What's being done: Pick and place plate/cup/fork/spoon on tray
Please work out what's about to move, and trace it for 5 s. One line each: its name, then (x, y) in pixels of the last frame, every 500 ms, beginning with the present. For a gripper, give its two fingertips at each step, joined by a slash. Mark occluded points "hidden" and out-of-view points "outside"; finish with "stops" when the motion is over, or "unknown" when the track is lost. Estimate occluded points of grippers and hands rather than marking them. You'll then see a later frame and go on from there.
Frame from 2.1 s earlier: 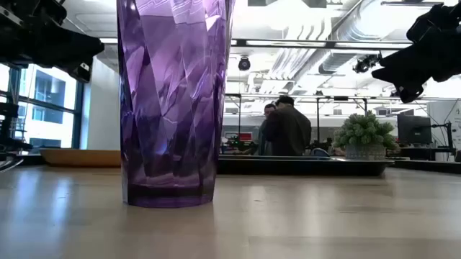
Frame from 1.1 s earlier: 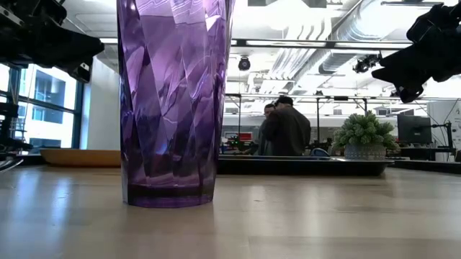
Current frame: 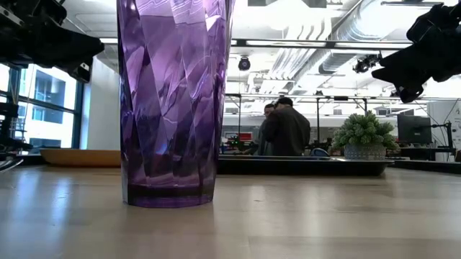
robot's left gripper: (103, 47)/(100, 45) (103, 47)/(100, 45) (103, 47)/(100, 45) (105, 48)/(102, 45) (105, 48)/(102, 46) (110, 51)/(108, 48) (114, 53)/(112, 50) stops
robot's right gripper: (380, 64)/(373, 74) (380, 64)/(373, 74) (380, 64)/(373, 74) (380, 64)/(373, 73) (376, 25)/(369, 39) outside outside/(392, 12) (448, 53)/outside outside outside outside

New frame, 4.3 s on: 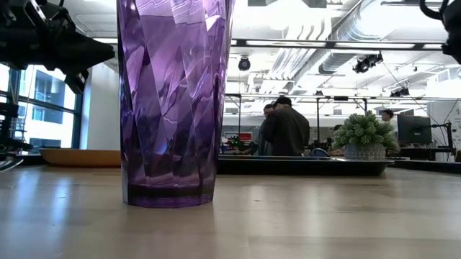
fork with light wooden handle: hidden hidden hidden hidden hidden hidden hidden (422, 109) (378, 112) (358, 122) (345, 134)
robot's right gripper: outside outside outside outside outside outside outside (406, 111)/(407, 111) (346, 112)/(347, 112) (329, 118)/(330, 118) (331, 143)/(332, 144)

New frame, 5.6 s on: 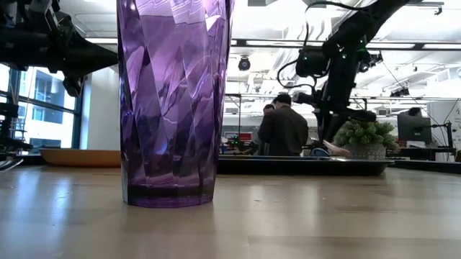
fork with light wooden handle: (331, 148) (329, 138) (333, 149) (334, 155) (332, 158) stops
robot's left gripper: (118, 60)/(118, 58) (118, 60)/(118, 58) (119, 60)/(118, 58) (119, 60)/(118, 58) (119, 60)/(118, 58) (119, 60)/(118, 58) (119, 60)/(118, 58) (119, 60)/(118, 58) (119, 60)/(118, 58) (119, 58)/(118, 56) (118, 37)/(117, 34)
robot's right gripper: (319, 143)/(320, 143) (320, 138)/(320, 138) (326, 150)/(327, 150) (328, 163)/(328, 163) (331, 169)/(332, 169) (331, 169)/(332, 169) (329, 169)/(335, 169) (327, 169)/(338, 169) (326, 165)/(337, 166) (321, 145)/(332, 147) (309, 100)/(319, 105)

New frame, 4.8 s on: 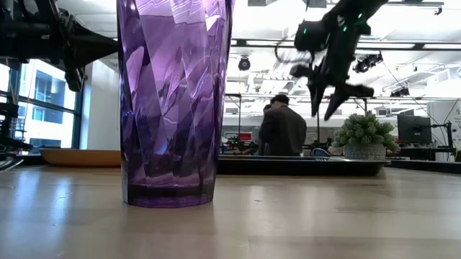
robot's left gripper: (119, 47)/(118, 44) (114, 17)/(112, 13) outside (116, 0)/outside (121, 44)/(122, 41) (134, 59)/(134, 57) (131, 82)/(131, 81) (117, 104)/(117, 103) (116, 108)/(117, 107) (114, 122)/(116, 119) (114, 136)/(117, 134)
robot's right gripper: (312, 115)/(322, 119) (305, 89)/(315, 95) (289, 65)/(300, 74) (289, 58)/(298, 68) (294, 39)/(302, 50) (294, 40)/(302, 51) (293, 43)/(301, 53) (293, 45)/(302, 54) (293, 45)/(302, 54) (293, 48)/(301, 56) (293, 50)/(301, 59)

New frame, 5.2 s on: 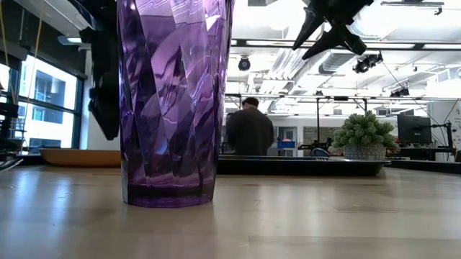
orange-brown plate: (96, 158) (96, 158) (96, 157) (97, 156) (97, 155) (97, 141) (134, 118) (176, 101) (209, 96) (241, 110) (256, 130)
robot's left gripper: (112, 140)/(115, 138) (106, 147)/(108, 146) (108, 157)/(110, 157) (110, 156)/(111, 156) (110, 149)/(110, 149) (118, 122)/(118, 122) (136, 93)/(136, 93) (165, 69)/(165, 69) (197, 80)/(197, 80) (219, 100)/(219, 100) (224, 124)/(224, 124)
robot's right gripper: (293, 50)/(301, 59) (293, 51)/(301, 59) (293, 51)/(301, 59) (293, 51)/(301, 59) (293, 51)/(301, 59) (293, 51)/(301, 59) (293, 51)/(301, 58) (284, 41)/(292, 49) (287, 44)/(295, 52) (288, 48)/(296, 55) (288, 48)/(296, 55)

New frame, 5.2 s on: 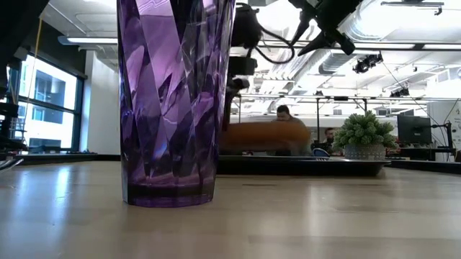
orange-brown plate: (257, 136) (257, 146) (256, 146) (257, 151) (258, 157) stops
robot's left gripper: (225, 130)/(225, 130) (224, 138)/(224, 138) (225, 138)/(224, 138) (227, 138)/(226, 138) (226, 138)/(225, 138) (223, 108)/(222, 108) (201, 52)/(201, 52) (154, 35)/(153, 34) (126, 51)/(125, 50) stops
robot's right gripper: (288, 48)/(296, 55) (290, 50)/(297, 57) (289, 49)/(297, 56) (288, 49)/(296, 56) (288, 49)/(296, 56) (282, 42)/(289, 50) (266, 1)/(271, 13) outside outside outside outside

